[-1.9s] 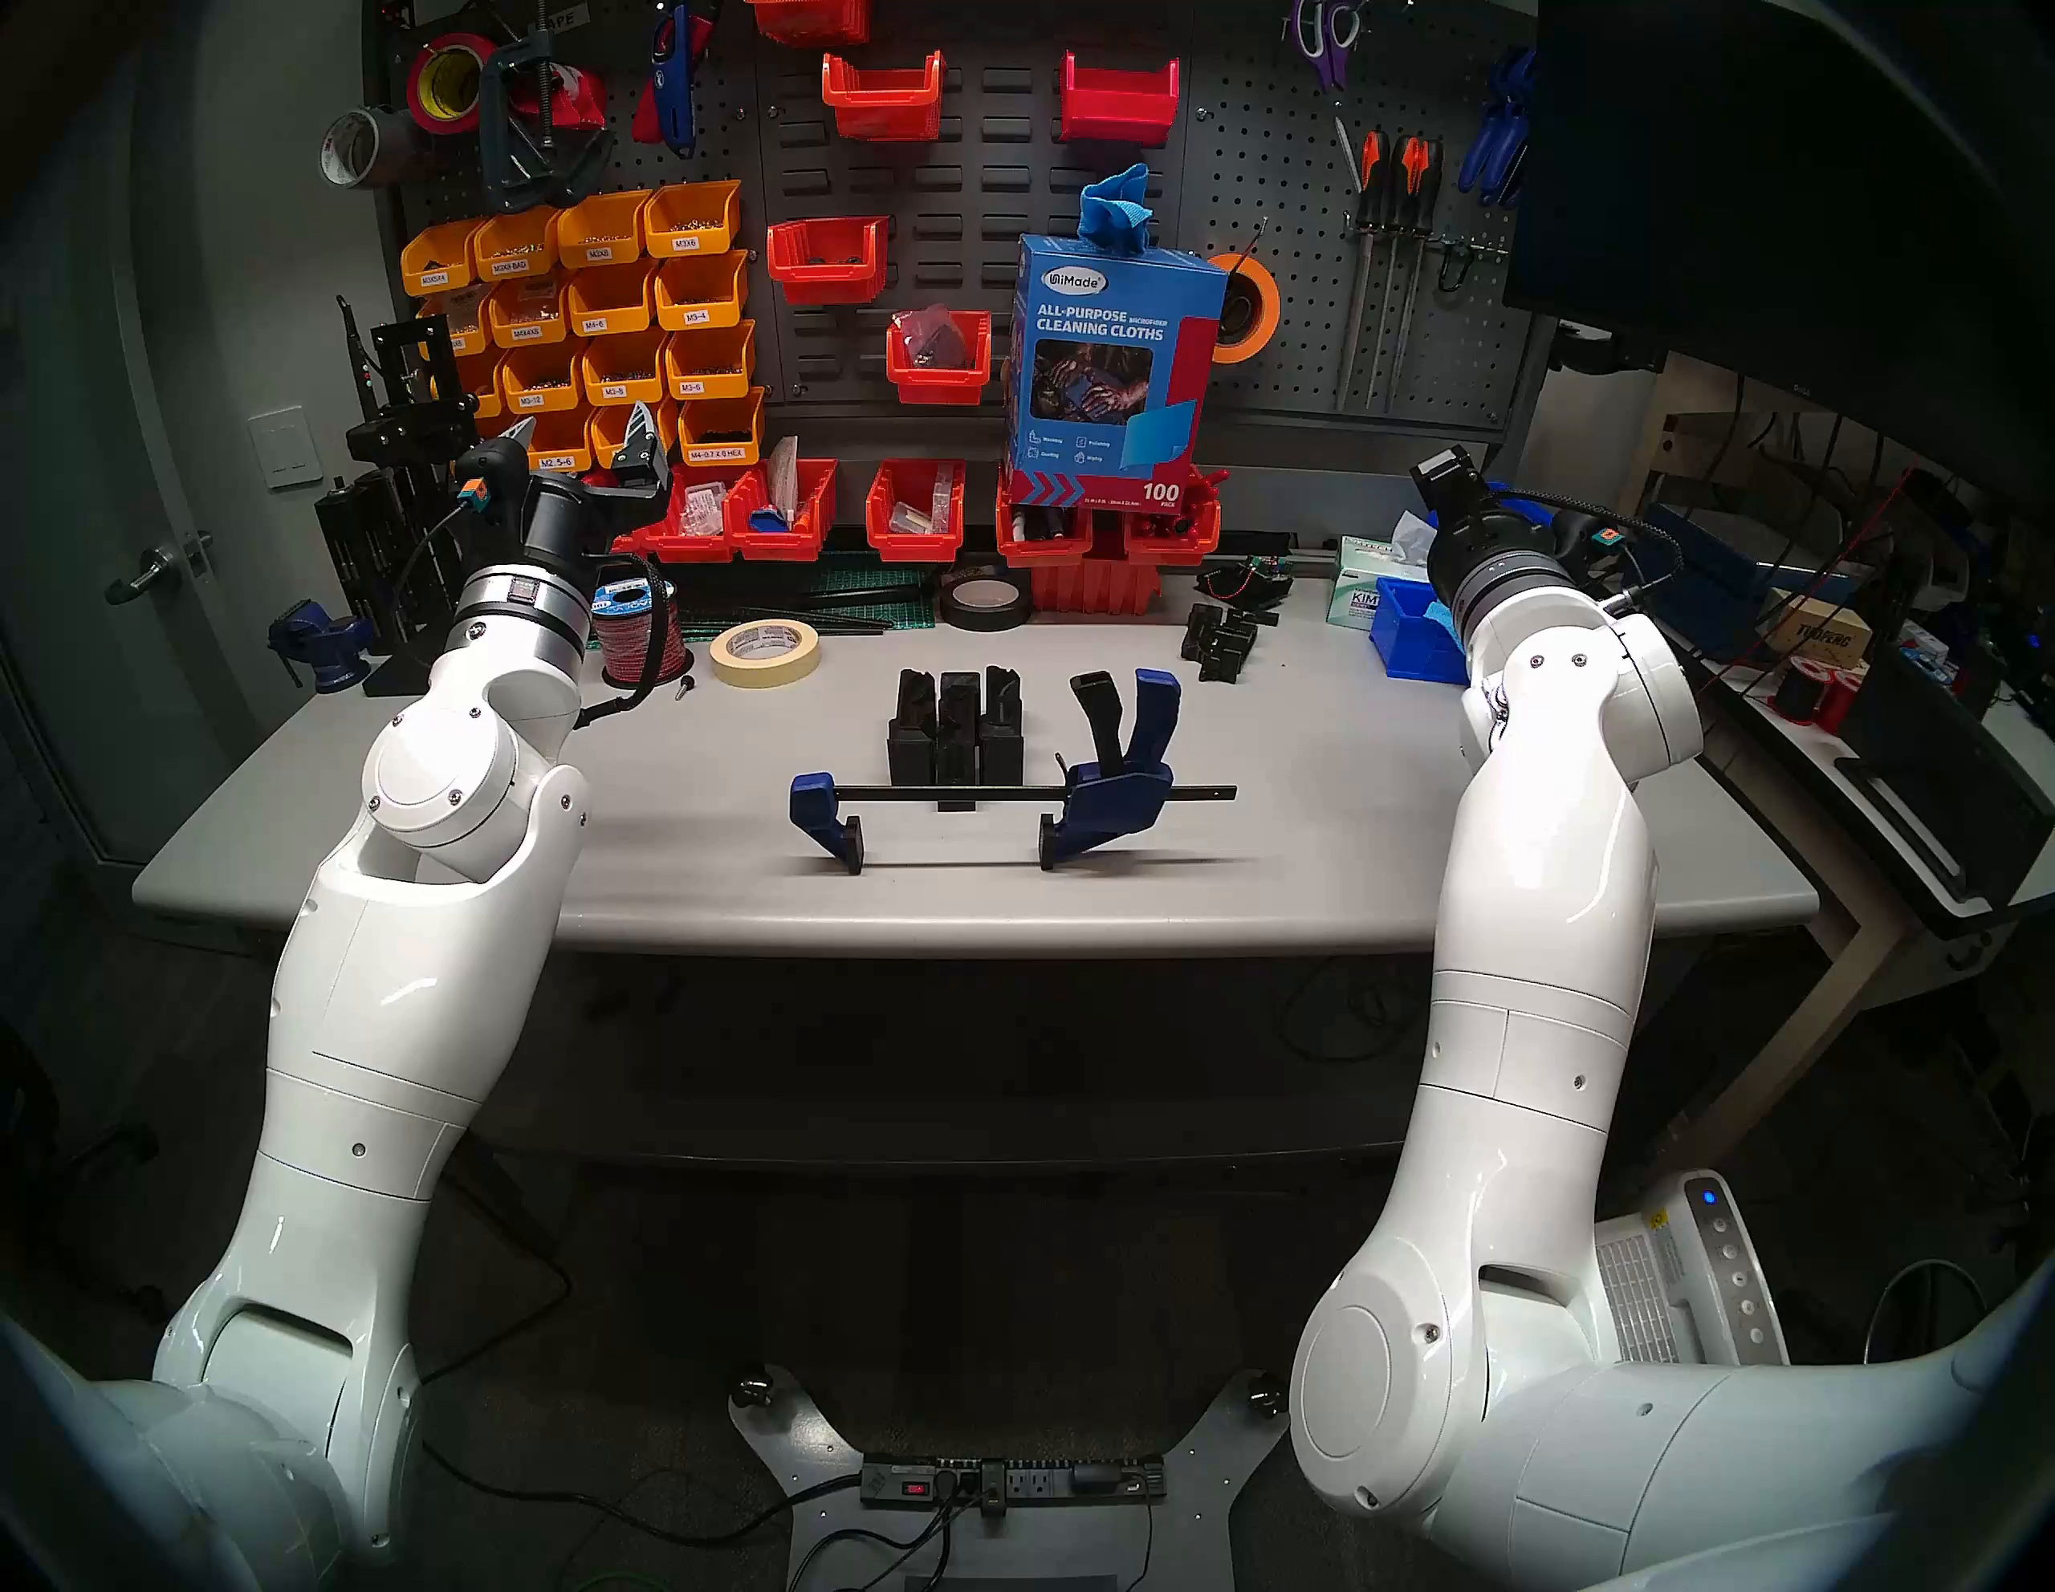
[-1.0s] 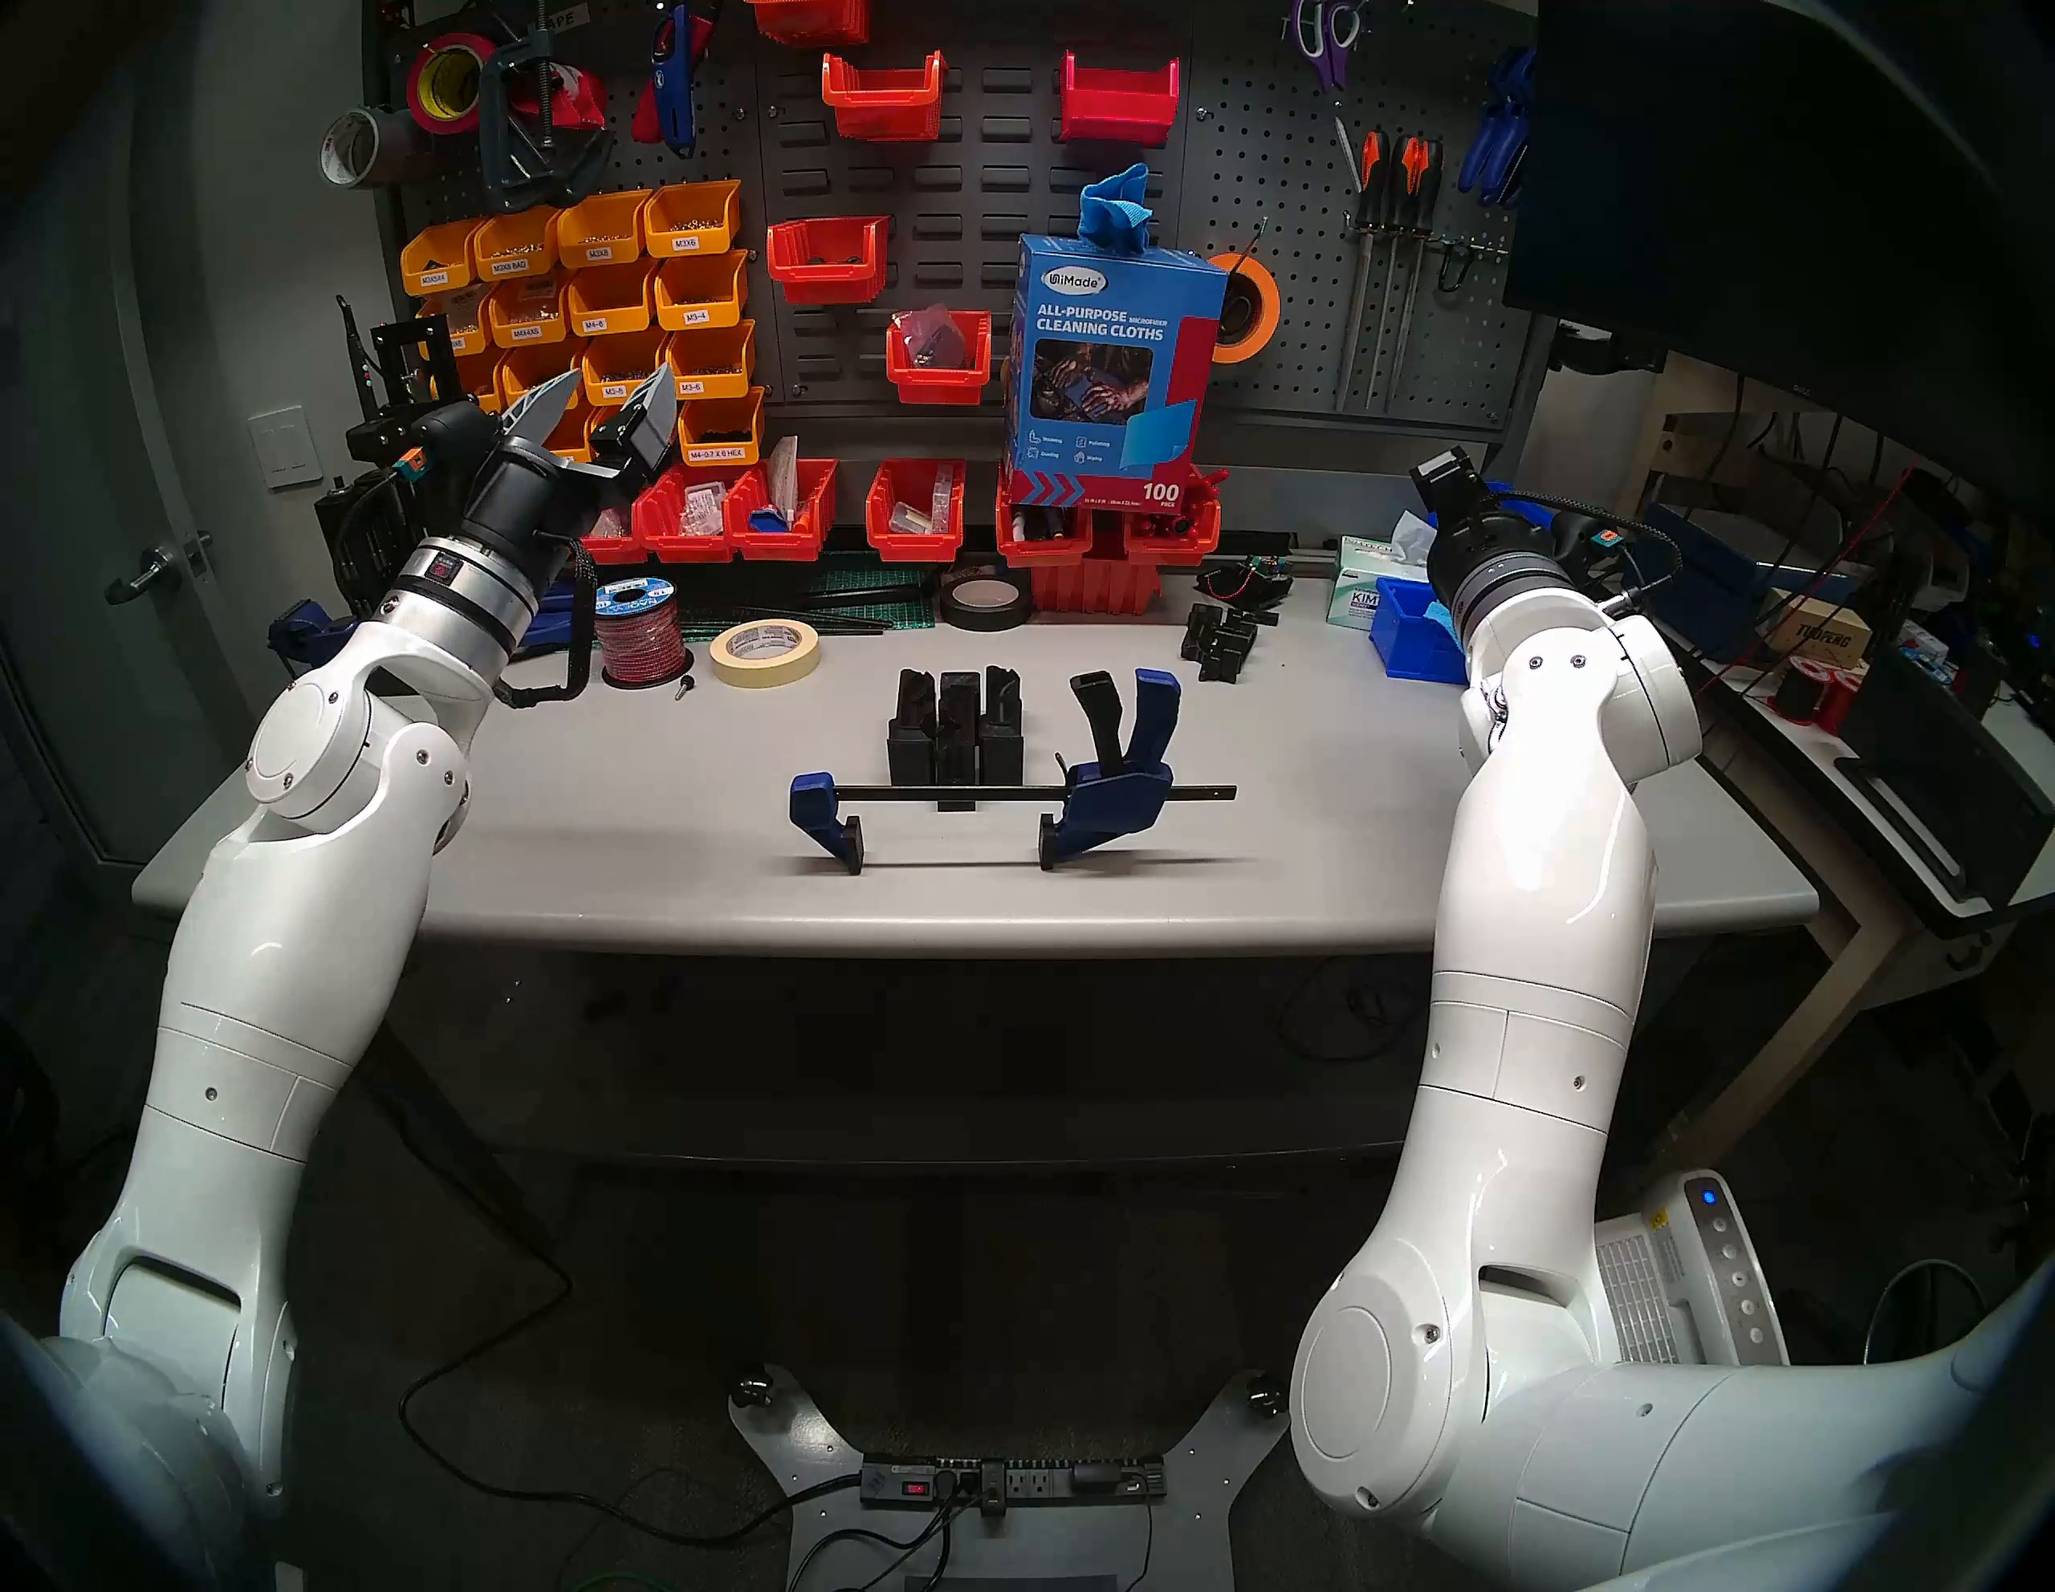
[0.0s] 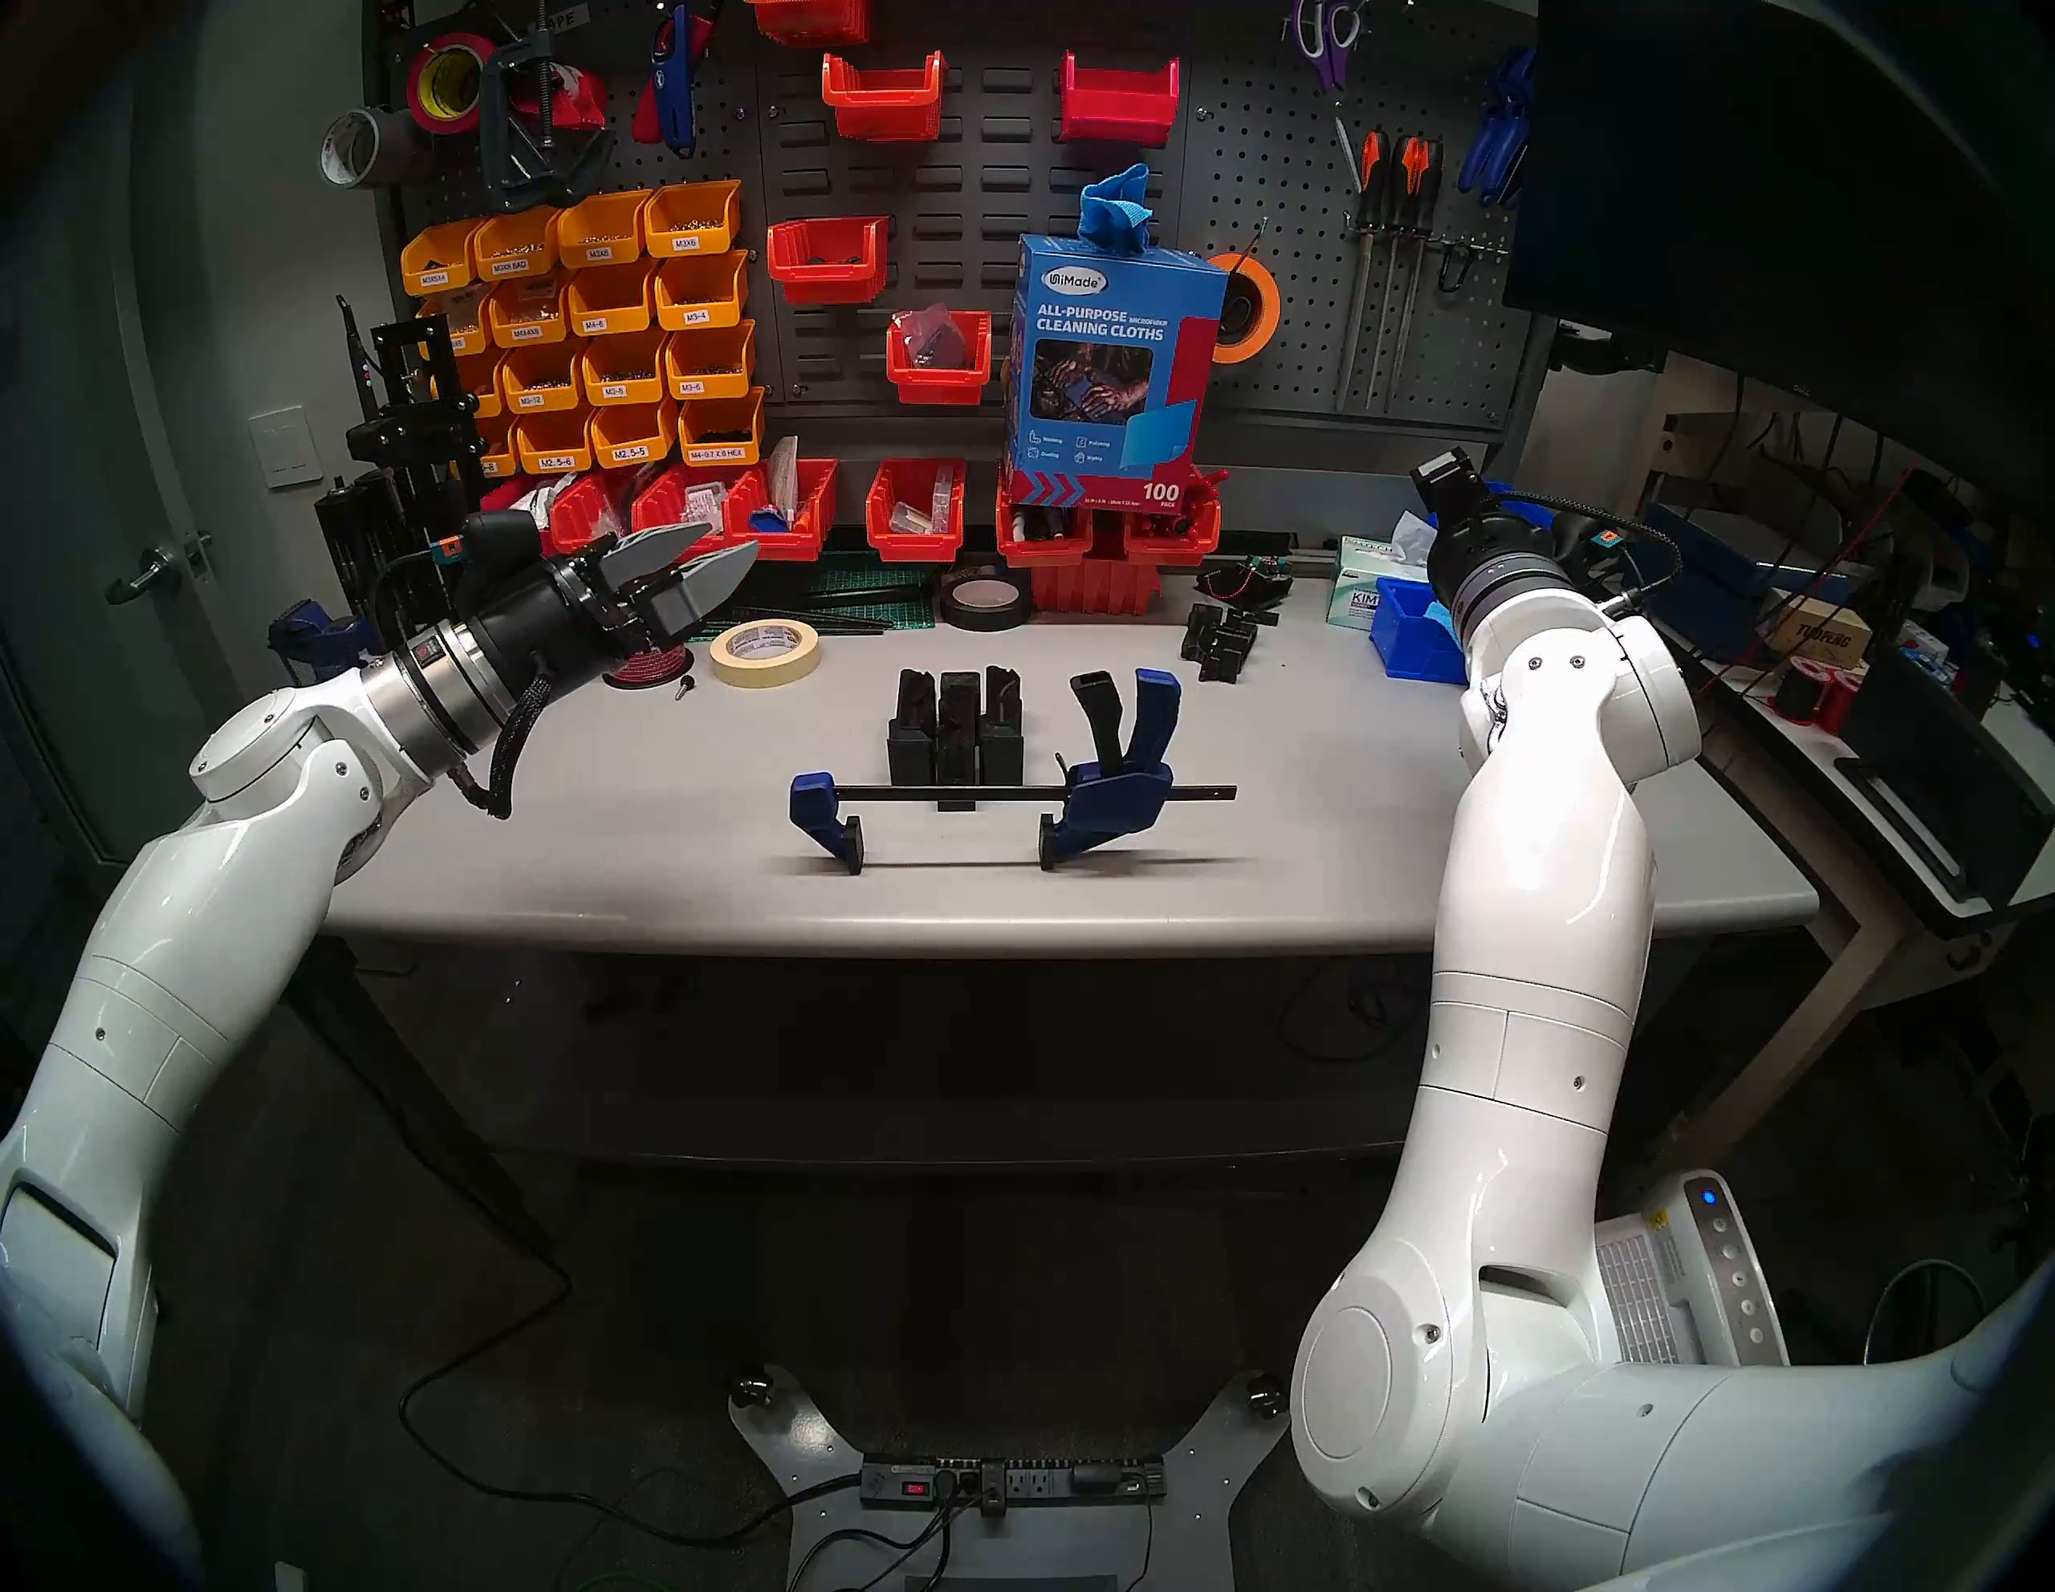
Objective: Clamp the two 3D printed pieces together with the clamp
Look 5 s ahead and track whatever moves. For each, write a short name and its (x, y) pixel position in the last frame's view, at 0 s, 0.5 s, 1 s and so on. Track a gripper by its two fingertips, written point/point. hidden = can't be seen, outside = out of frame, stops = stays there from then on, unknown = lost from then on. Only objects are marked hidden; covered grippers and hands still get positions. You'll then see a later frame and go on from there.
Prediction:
robot's left gripper: (656, 554)/(697, 578) (684, 648)/(706, 684) (712, 722)/(713, 781) (724, 730)/(733, 804) (733, 747)/(731, 819) (742, 751)/(742, 819) (767, 749)/(767, 814) (767, 754)/(770, 820) (757, 755)/(760, 820) stops

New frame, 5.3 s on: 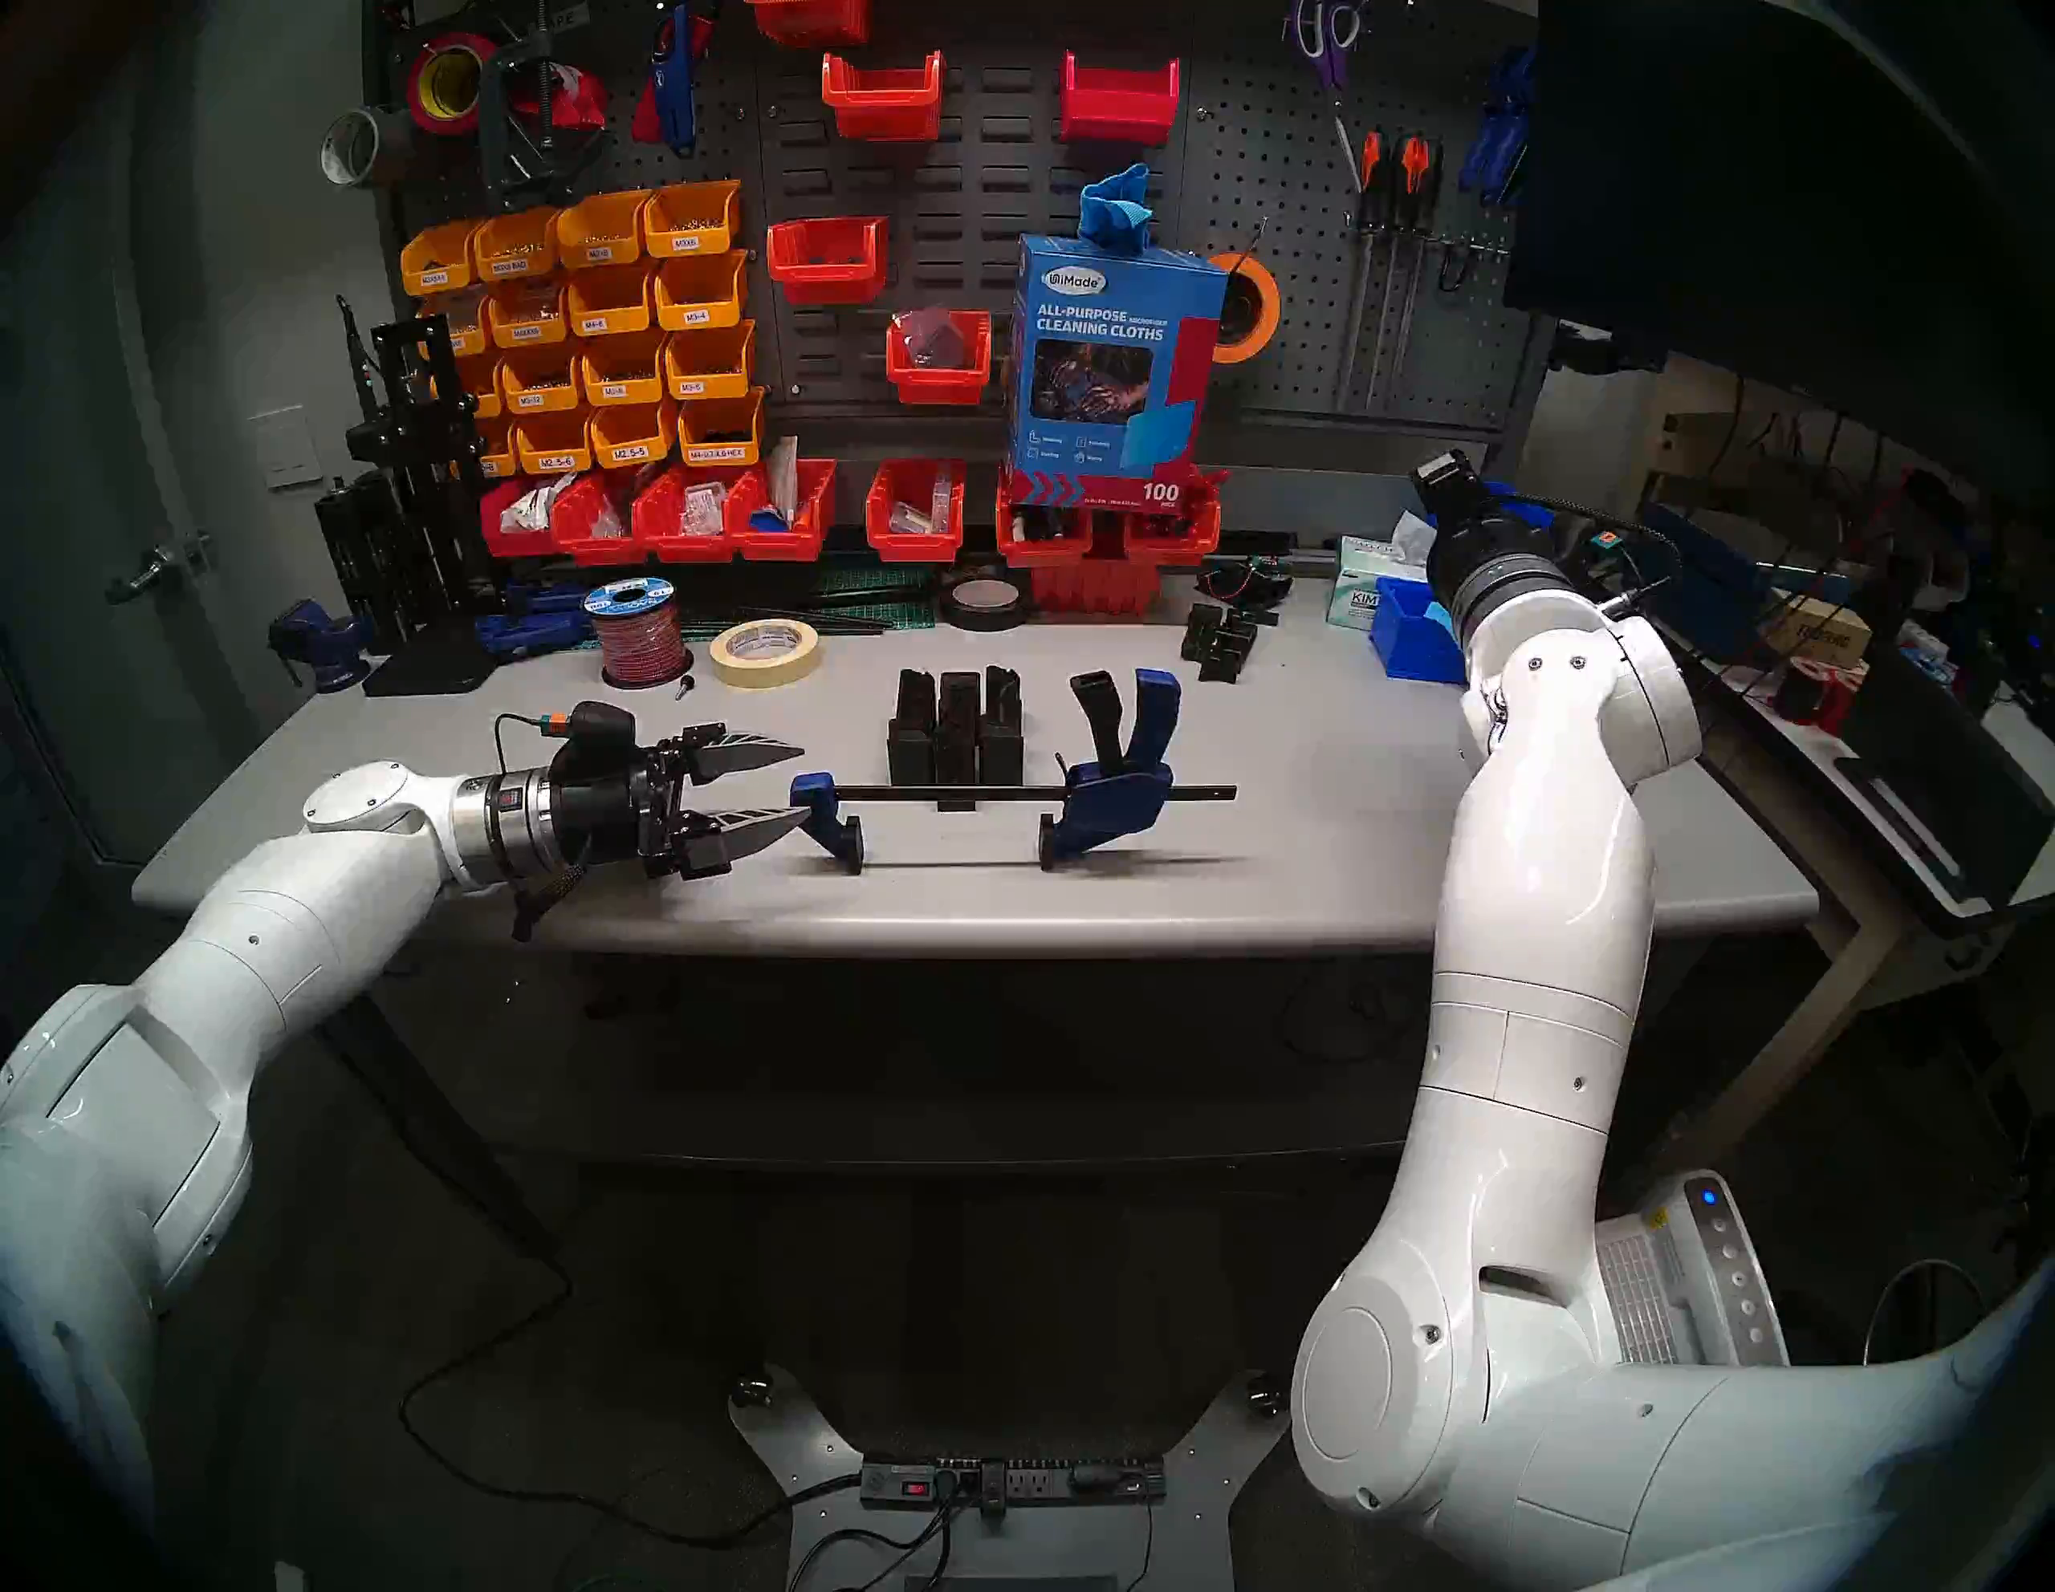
robot's left gripper: (747, 754)/(748, 813) (751, 748)/(753, 807) (759, 748)/(760, 804) (757, 752)/(757, 810) (759, 755)/(757, 811) (756, 772)/(755, 789) stops

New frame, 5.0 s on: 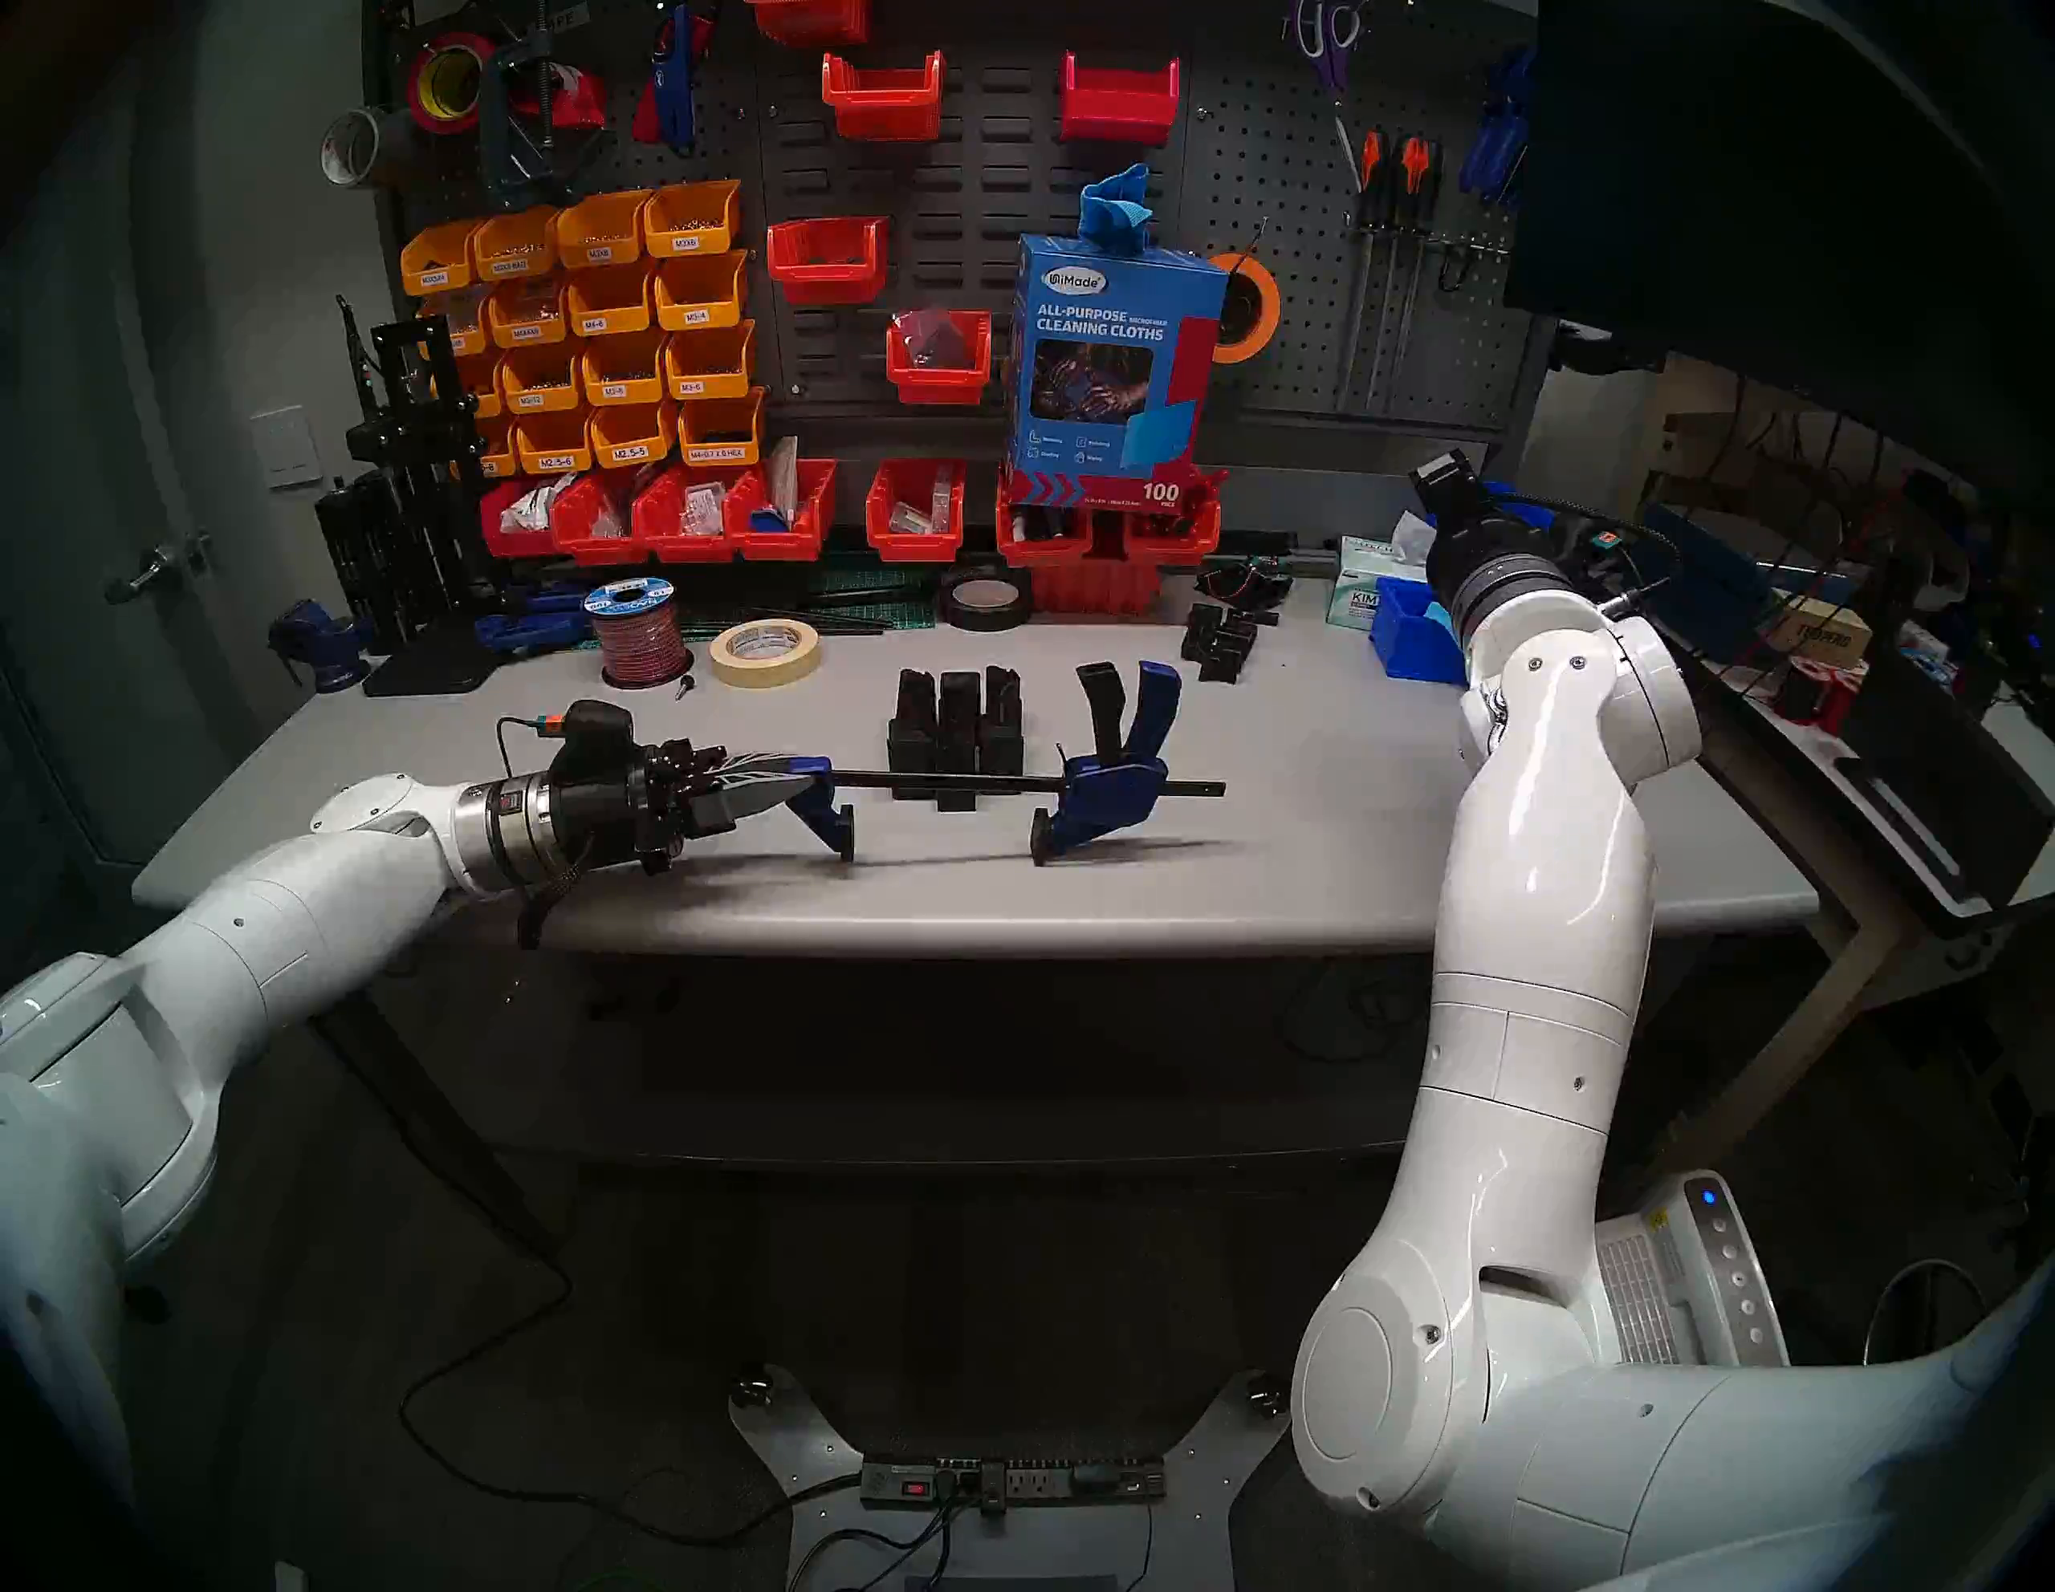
robot's right gripper: (1485, 568)/(1448, 483) (1486, 568)/(1449, 483) (1485, 568)/(1448, 483) (1485, 568)/(1448, 483) (1486, 568)/(1449, 483) (1485, 568)/(1448, 483) (1485, 568)/(1447, 482) (1467, 538)/(1428, 450) (1394, 503)/(1353, 411) (1304, 509)/(1243, 426) (1289, 541)/(1209, 482)

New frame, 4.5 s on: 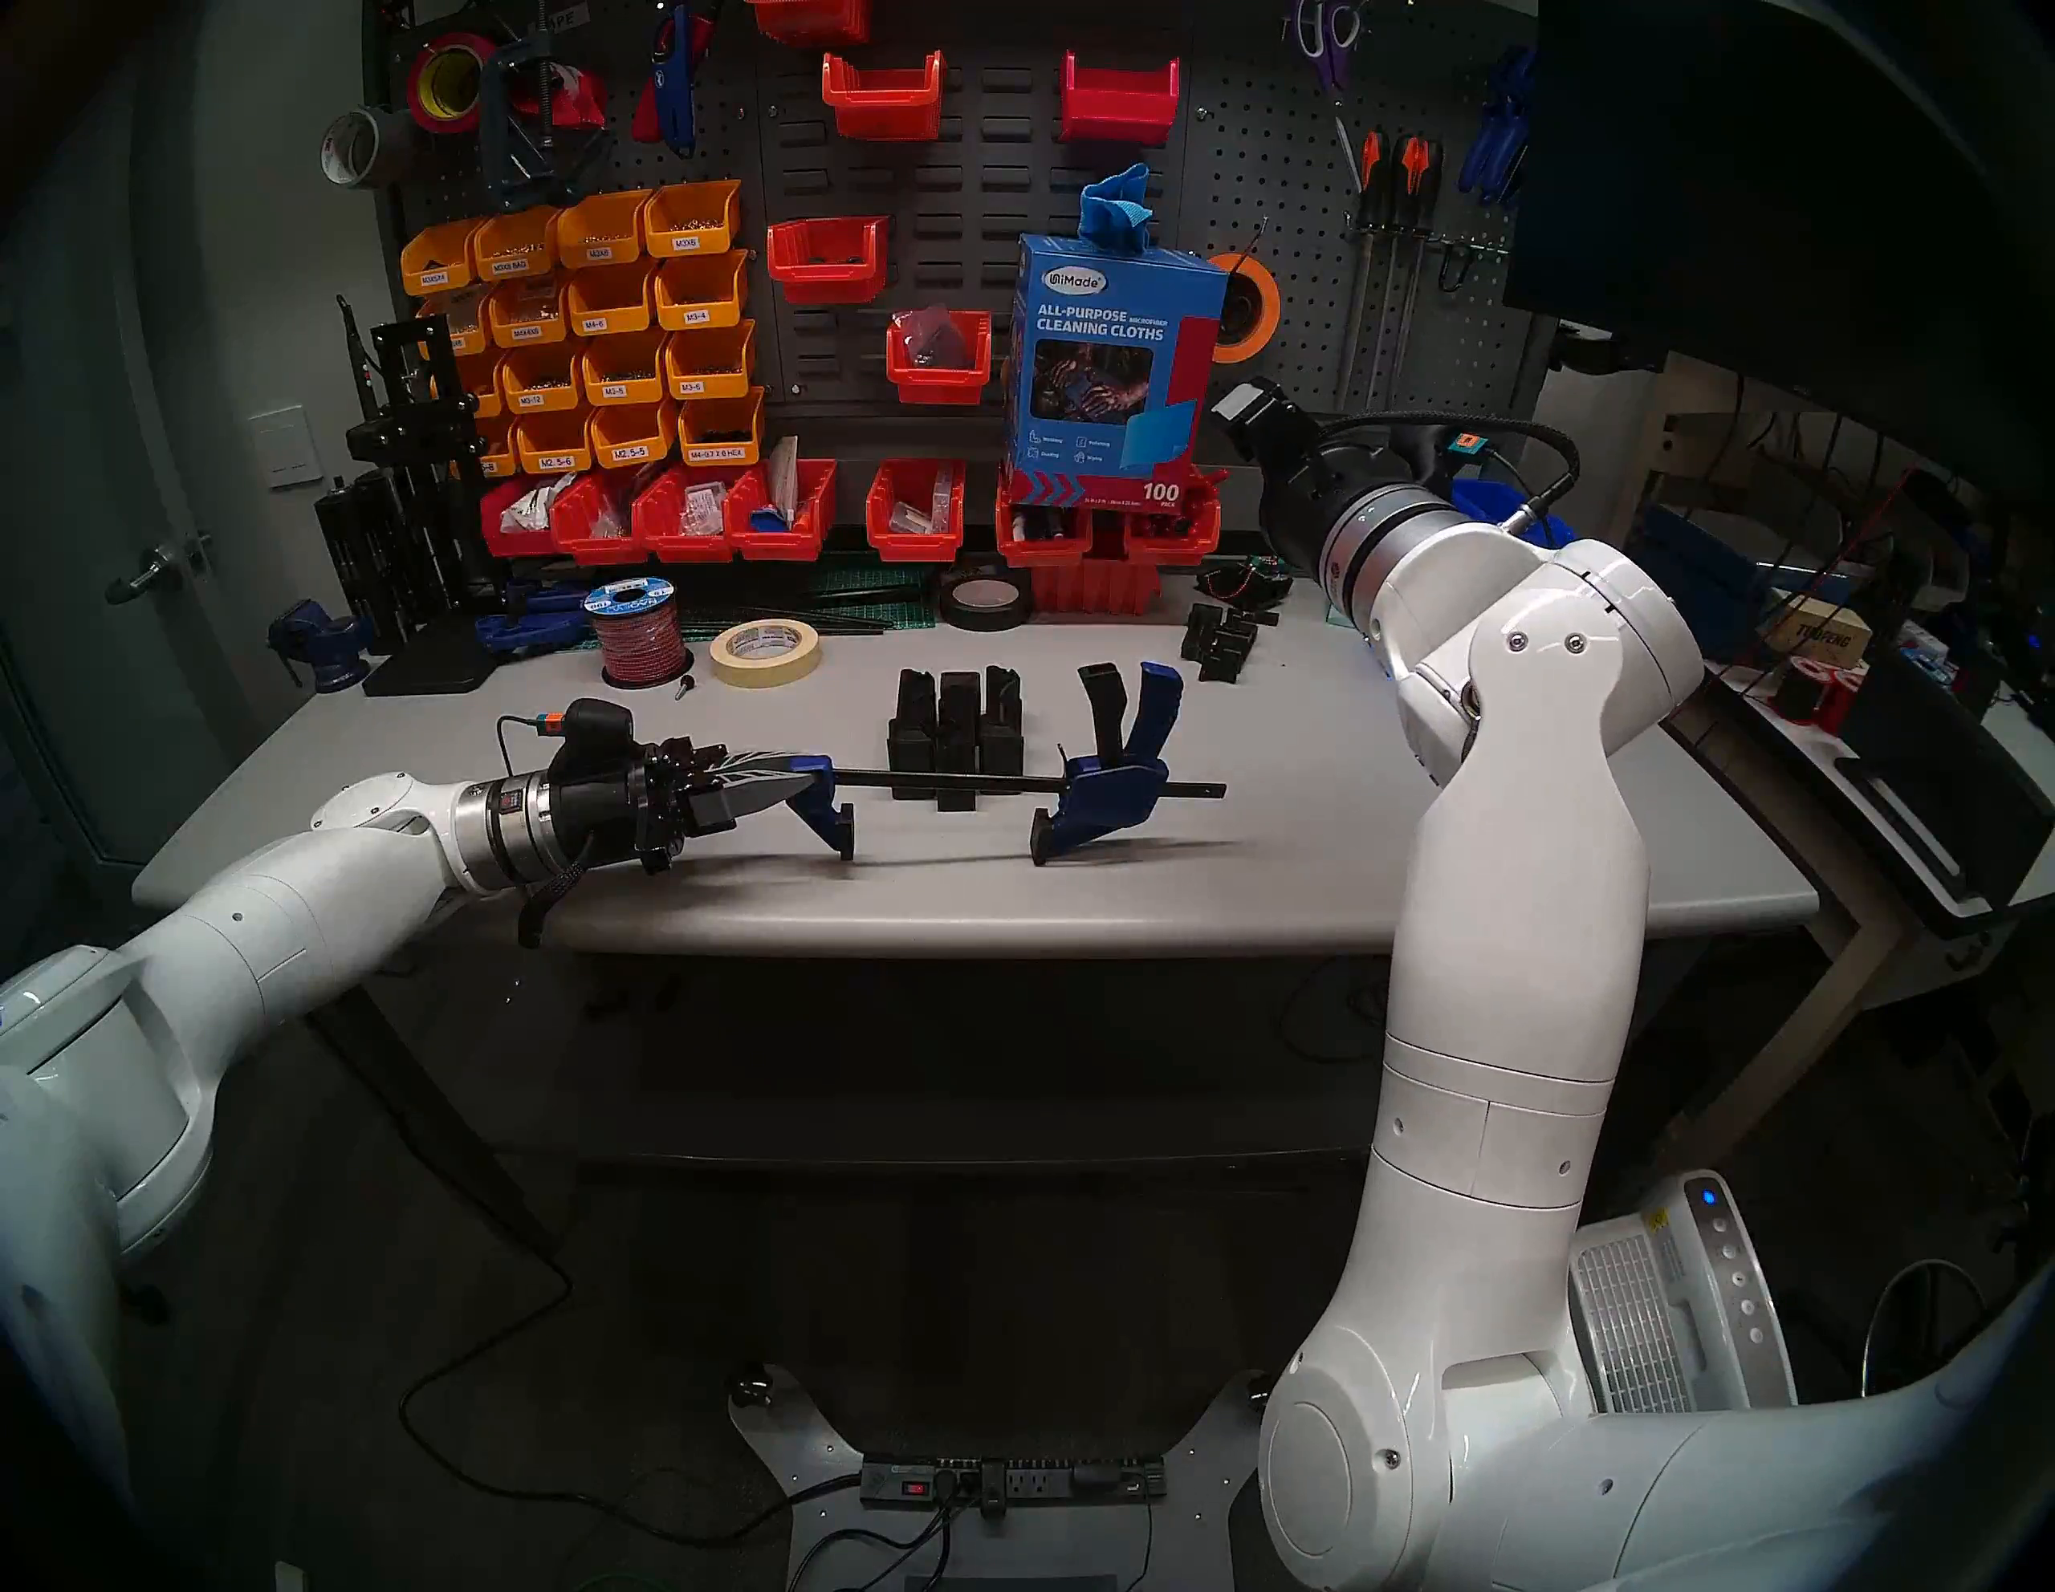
robot's right gripper: (1304, 509)/(1243, 426) (1289, 541)/(1209, 482) (1255, 563)/(1162, 526) (1222, 598)/(1122, 574) (1193, 629)/(1088, 612) (1167, 649)/(1059, 649) (1182, 629)/(1069, 638) (1193, 629)/(1077, 635) (1213, 636)/(1095, 630) (1224, 665)/(1111, 644) (1227, 661)/(1123, 616)

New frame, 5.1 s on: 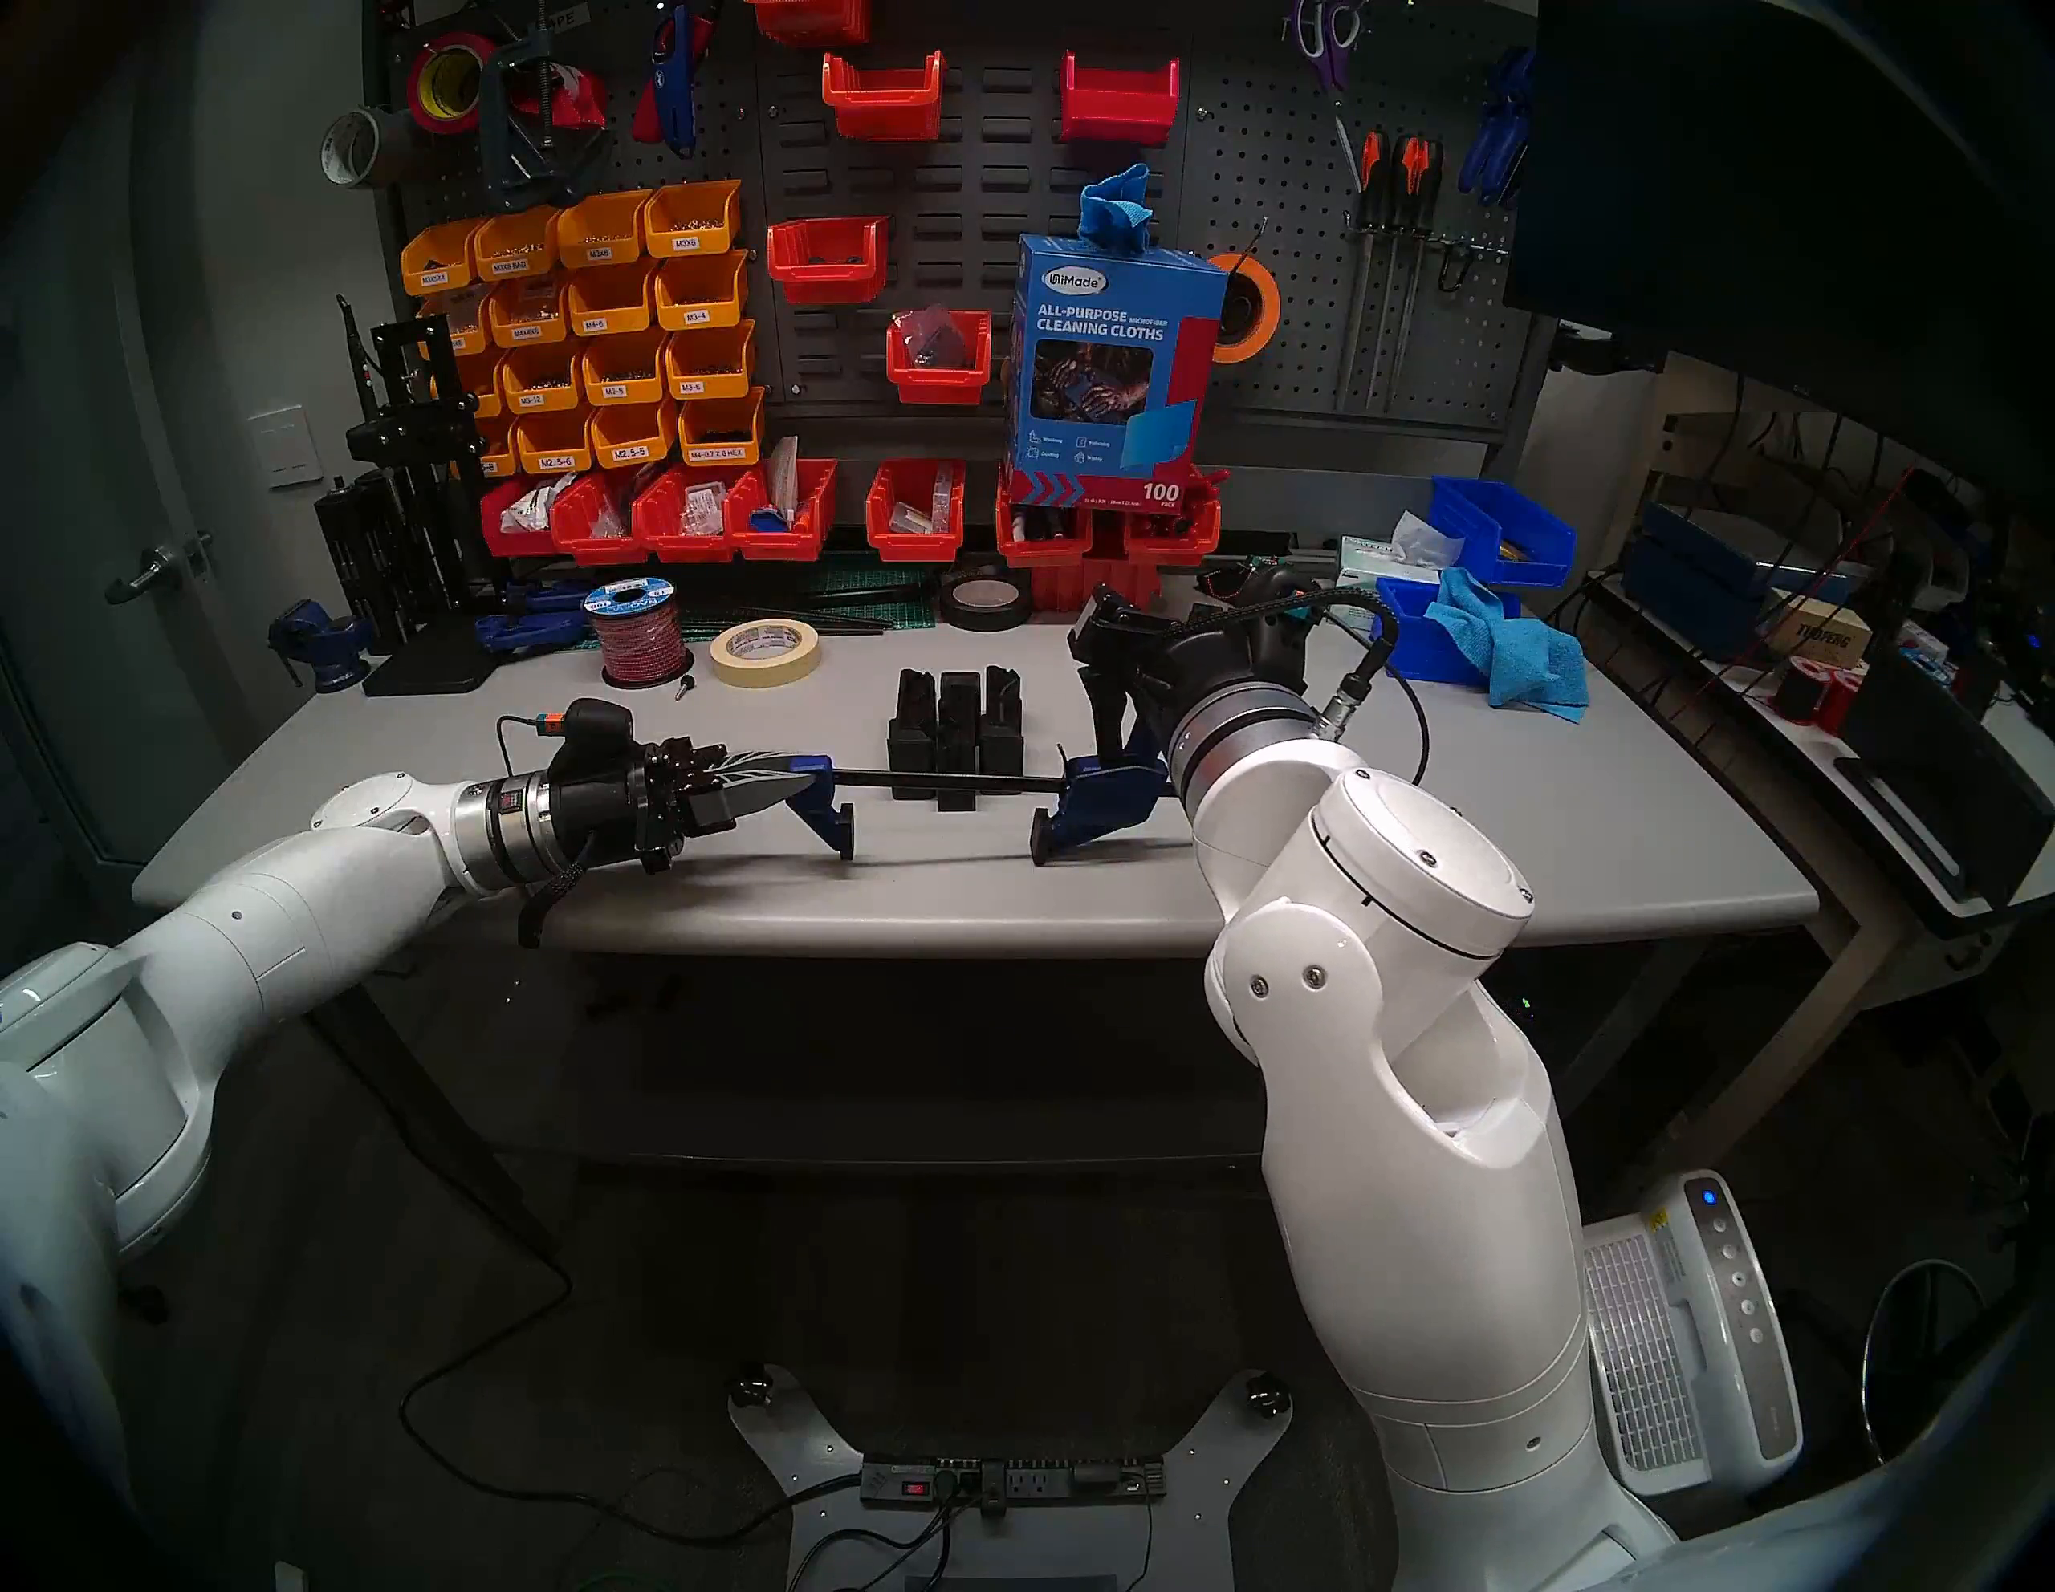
robot's right gripper: (1225, 661)/(1121, 614) (1226, 659)/(1123, 610) (1224, 656)/(1120, 607) (1197, 657)/(1080, 631) (1161, 701)/(1035, 702) (1121, 764)/(997, 773) (1126, 774)/(1002, 778) (1129, 778)/(1002, 776) (1152, 779)/(1023, 774) (1180, 750)/(1054, 747) (1151, 737)/(1033, 739)

